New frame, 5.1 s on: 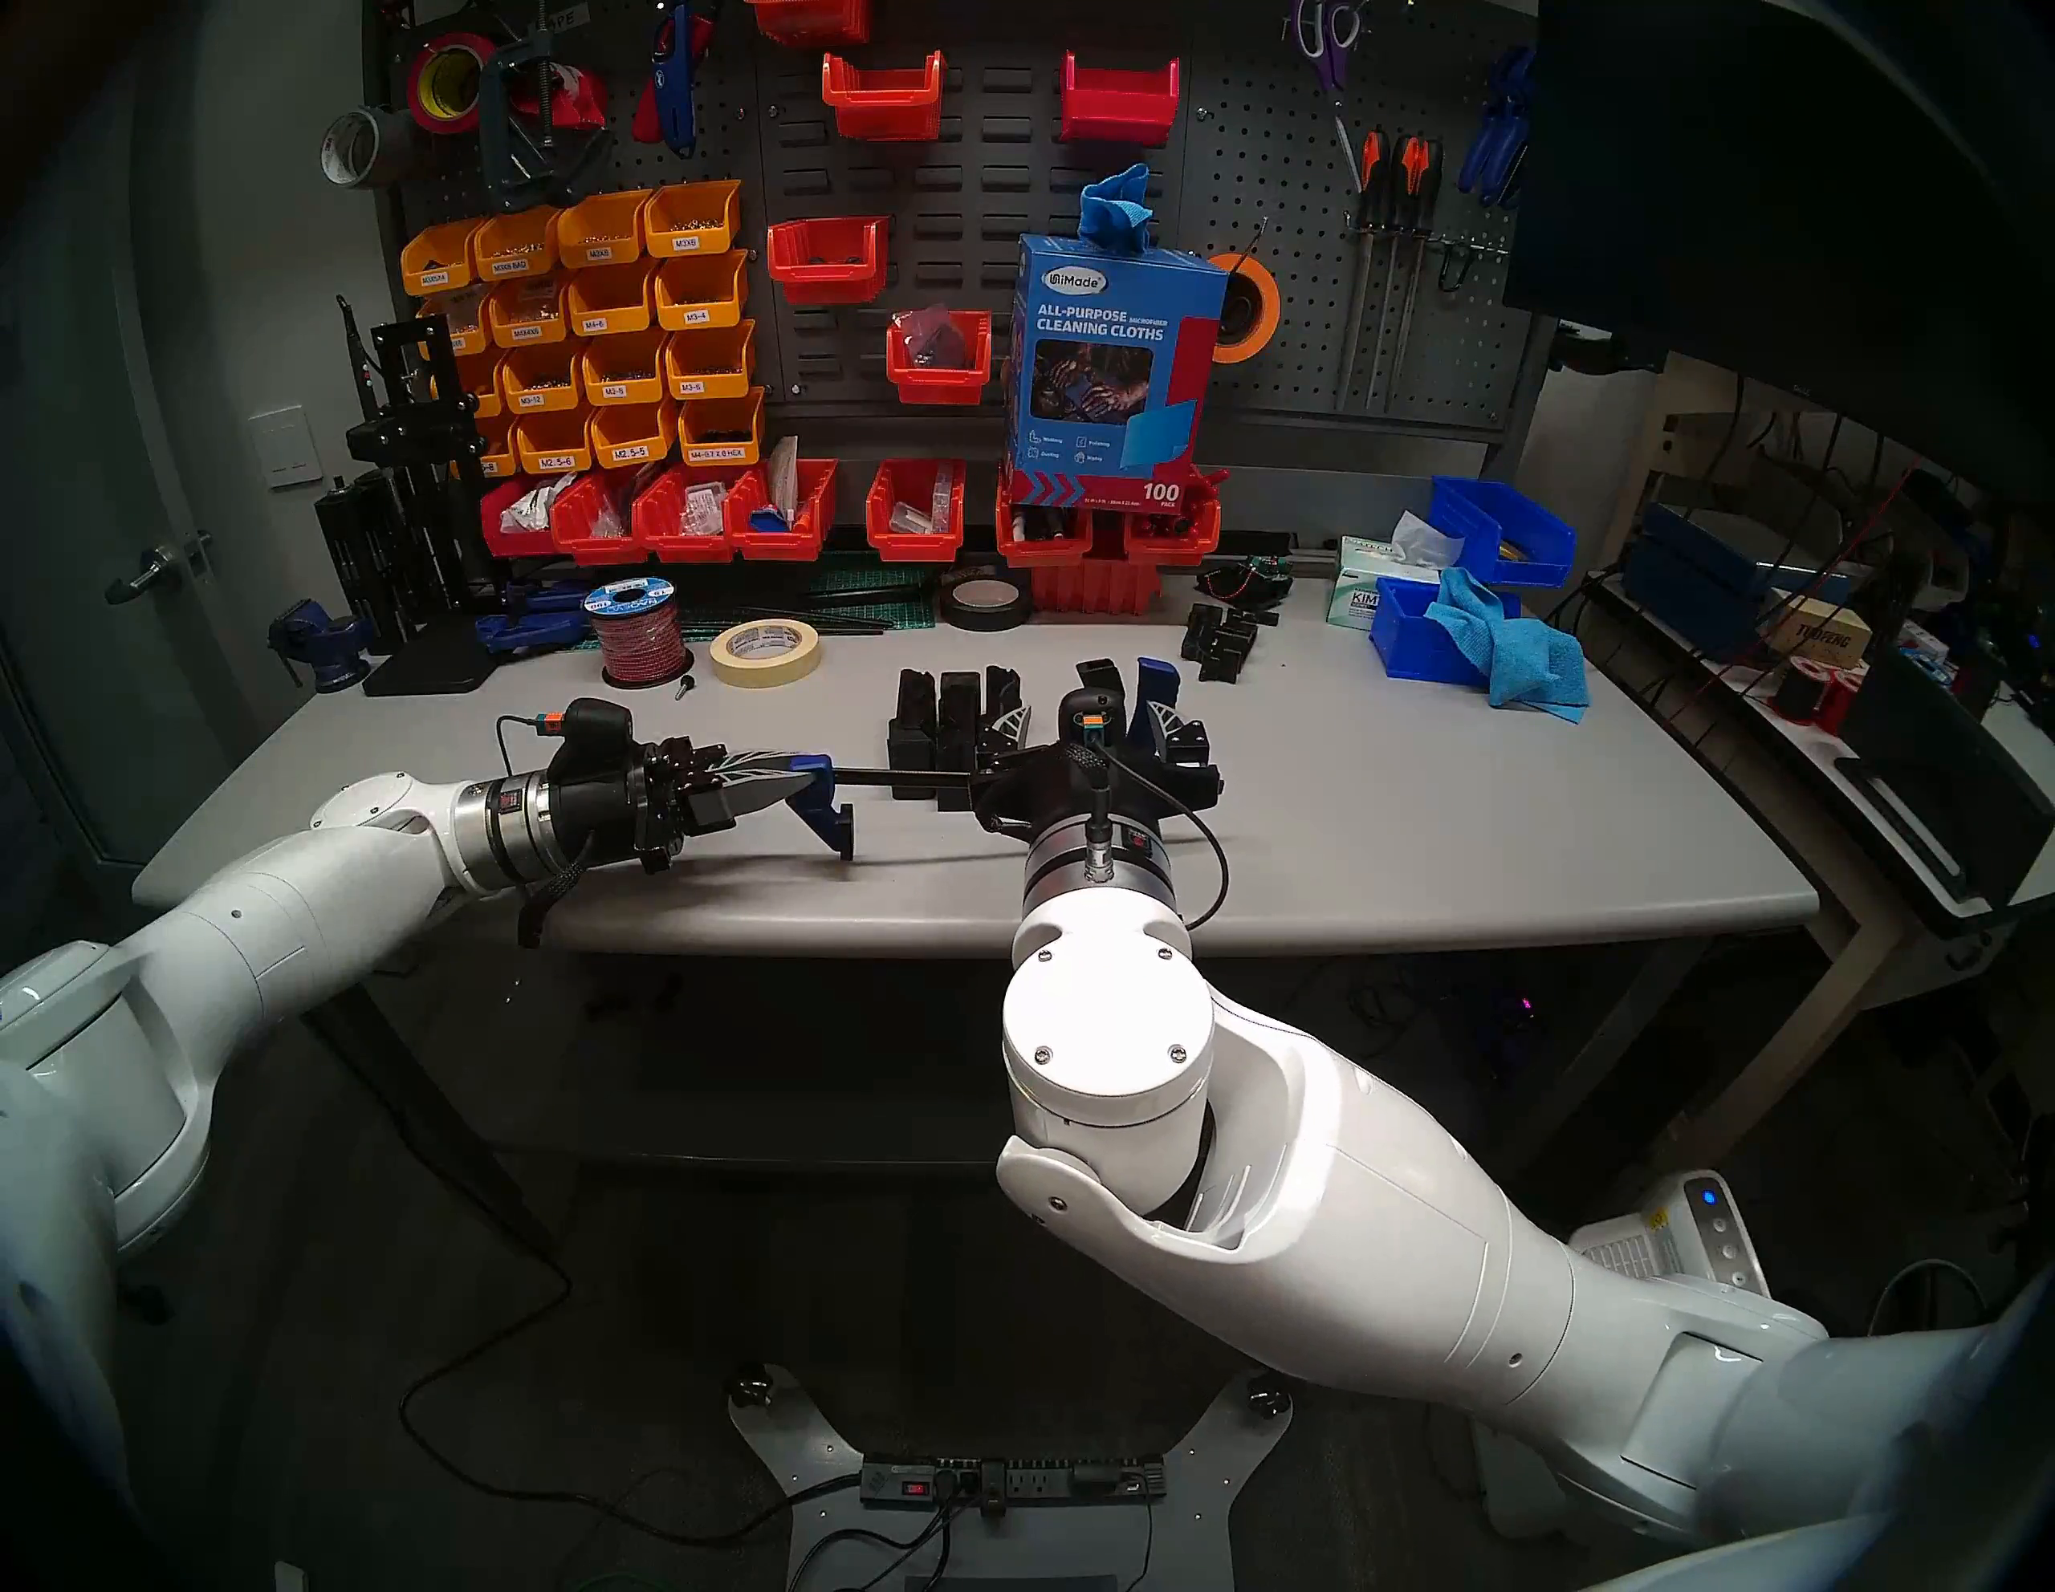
robot's right gripper: (1145, 735)/(1027, 738) (1136, 730)/(1016, 729) (1169, 756)/(1045, 754) (1180, 765)/(1059, 766) (1162, 749)/(1045, 752) (1151, 739)/(1034, 741) (1167, 771)/(1048, 769) (1174, 776)/(1057, 776) (1174, 759)/(1059, 761) stops

